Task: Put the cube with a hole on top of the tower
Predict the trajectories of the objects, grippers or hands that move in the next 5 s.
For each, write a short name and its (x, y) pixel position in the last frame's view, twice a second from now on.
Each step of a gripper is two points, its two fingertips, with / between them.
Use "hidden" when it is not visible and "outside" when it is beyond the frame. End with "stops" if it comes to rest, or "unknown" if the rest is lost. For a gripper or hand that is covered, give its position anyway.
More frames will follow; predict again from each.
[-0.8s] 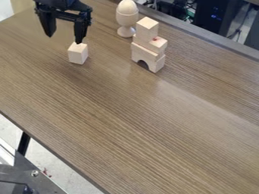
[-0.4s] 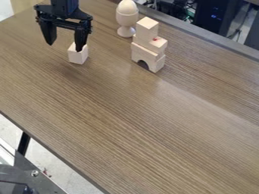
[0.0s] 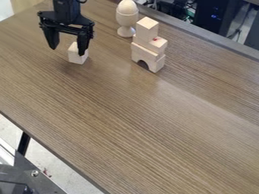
wooden cube with a hole: (78, 53) (78, 52) (81, 49) hidden hidden hidden (174, 6) (171, 19) (169, 23) (167, 28) (166, 31)
black robot gripper: (53, 49)/(81, 55) (62, 51)/(87, 56) (70, 47)/(89, 50) outside outside outside outside (167, 23)/(178, 13) (165, 26)/(177, 16) (163, 31)/(175, 21) (163, 34)/(174, 23)

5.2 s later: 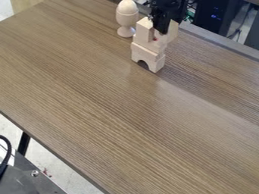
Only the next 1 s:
wooden cube with a hole: (165, 31) (161, 30) (158, 31)
black robot gripper: (162, 34)/(174, 23) (158, 34)/(169, 23) (155, 35)/(166, 24)

